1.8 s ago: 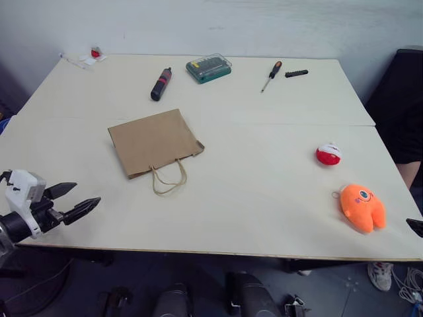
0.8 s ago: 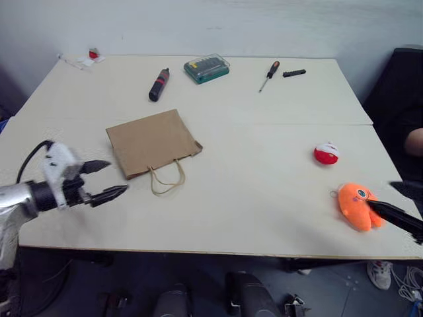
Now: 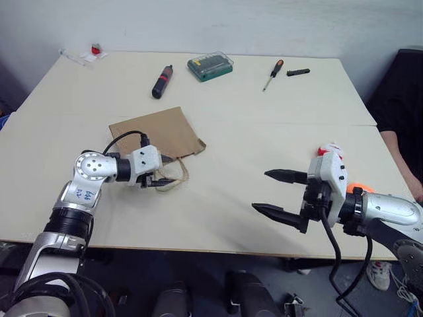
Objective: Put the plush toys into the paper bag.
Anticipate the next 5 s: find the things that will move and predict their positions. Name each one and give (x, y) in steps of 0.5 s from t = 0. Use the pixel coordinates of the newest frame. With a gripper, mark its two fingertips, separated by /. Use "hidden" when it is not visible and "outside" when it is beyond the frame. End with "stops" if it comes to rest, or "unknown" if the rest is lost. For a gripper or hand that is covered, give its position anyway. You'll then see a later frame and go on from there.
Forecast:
brown paper bag: (157, 142) (168, 145) (181, 154) (194, 163) (207, 166) (209, 166) (211, 166) (216, 167) (213, 165) (215, 164) (214, 161)
orange plush toy: (362, 207) (362, 207) (362, 207) (362, 207) (363, 207) (365, 206) (368, 206) (372, 210) (365, 206) (364, 205) (295, 181)
red and white plush toy: (329, 154) (329, 154) (329, 153) (329, 151) (329, 151) (331, 151) (333, 152) (339, 155) (331, 153) stops
left gripper: (174, 160)/(177, 180) (198, 145)/(199, 147) (218, 137)/(219, 140) (238, 130)/(239, 133) (252, 126)/(253, 129) (243, 122)/(243, 124) (234, 117)/(234, 120) (230, 118)/(230, 120) (236, 117)/(236, 120) (237, 117)/(237, 121) (244, 119)/(245, 122)
right gripper: (251, 205)/(264, 173) (244, 190)/(258, 165) (222, 183)/(232, 166) (200, 176)/(206, 167) (189, 165)/(192, 160) (209, 164)/(212, 160) (230, 163)/(233, 160) (338, 208)/(351, 204) (376, 216)/(407, 215) (361, 200)/(371, 208) (292, 175)/(296, 178)

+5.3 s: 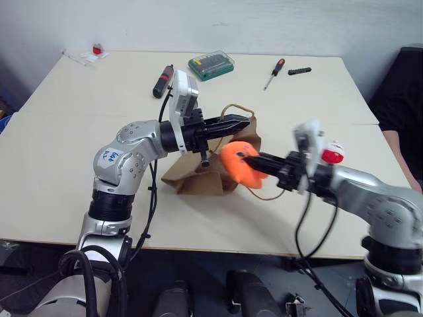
brown paper bag: (213, 159) (206, 151) (201, 147) (197, 151) (194, 155) (194, 157) (194, 159) stops
orange plush toy: (243, 164) (218, 162) (208, 160) (203, 161) (197, 163) (200, 164) (203, 166) (206, 168) (207, 168) (203, 165) (204, 164)
red and white plush toy: (333, 152) (333, 152) (333, 152) (333, 152) (333, 152) (300, 153) (258, 154) (217, 155) (211, 155) stops
left gripper: (250, 120)/(251, 122) (256, 118)/(257, 121) (245, 113)/(246, 115) (227, 105)/(228, 107) (208, 96)/(210, 99) (217, 101)/(218, 104) (224, 107)/(225, 109) (231, 112)/(232, 115) (225, 112)/(226, 115) (219, 105)/(220, 108) (222, 103)/(223, 106)
right gripper: (243, 158)/(248, 157) (213, 155)/(217, 153) (235, 157)/(239, 155) (286, 166)/(290, 166) (338, 174)/(341, 176) (295, 164)/(299, 161) (253, 161)/(257, 156) (210, 158)/(214, 150) (213, 156)/(225, 146) (231, 163)/(250, 152) (241, 176)/(251, 173)

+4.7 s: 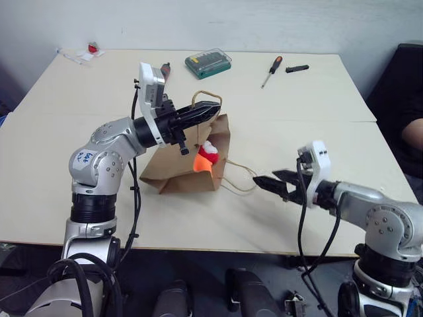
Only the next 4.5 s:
brown paper bag: (188, 159) (192, 158) (208, 153) (214, 147) (220, 142) (222, 140) (221, 138) (231, 139) (256, 162) (256, 169)
orange plush toy: (202, 164) (206, 164) (220, 157) (222, 151) (224, 146) hidden hidden hidden hidden hidden
red and white plush toy: (208, 153) (211, 152) (223, 144) (226, 138) (228, 131) hidden hidden hidden hidden hidden
left gripper: (220, 104)/(221, 106) (223, 103)/(225, 106) (219, 97)/(220, 100) (202, 103)/(209, 111) (186, 108)/(198, 123) (192, 134)/(209, 156) (203, 137)/(219, 155) (211, 140)/(219, 146) (231, 158)/(235, 161) (189, 157)/(190, 175)
right gripper: (252, 178)/(272, 172) (234, 175)/(237, 174) (266, 142)/(268, 141) (265, 144)/(274, 134) (264, 146)/(281, 127) (241, 157)/(249, 148) (222, 156)/(224, 154) (235, 161)/(237, 159) (300, 194)/(320, 173) (322, 196)/(343, 169)

